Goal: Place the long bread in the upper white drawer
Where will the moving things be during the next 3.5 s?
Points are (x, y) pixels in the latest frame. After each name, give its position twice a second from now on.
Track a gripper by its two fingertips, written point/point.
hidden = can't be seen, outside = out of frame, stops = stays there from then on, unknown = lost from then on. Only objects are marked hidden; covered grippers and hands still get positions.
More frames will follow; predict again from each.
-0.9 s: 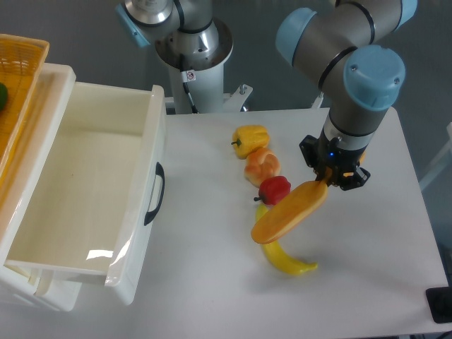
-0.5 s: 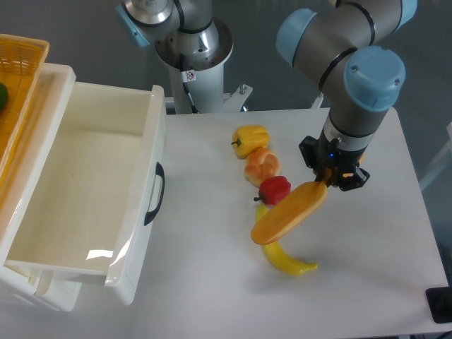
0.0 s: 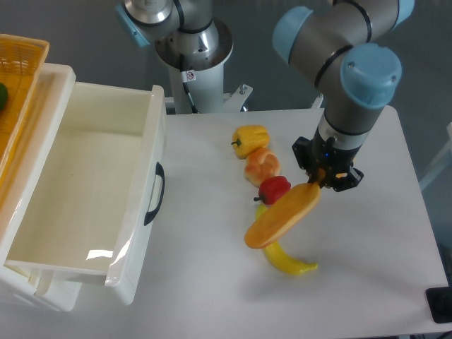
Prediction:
long orange bread: (282, 215) (250, 195) (168, 183) (104, 176) (99, 181) (107, 189) stops
gripper: (319, 185)/(317, 184) (286, 162)/(284, 161) (213, 133)/(211, 132) (131, 137)/(127, 135) (120, 155)/(100, 145) (132, 158)/(89, 136) (179, 159)/(134, 141) (300, 151)/(251, 139)

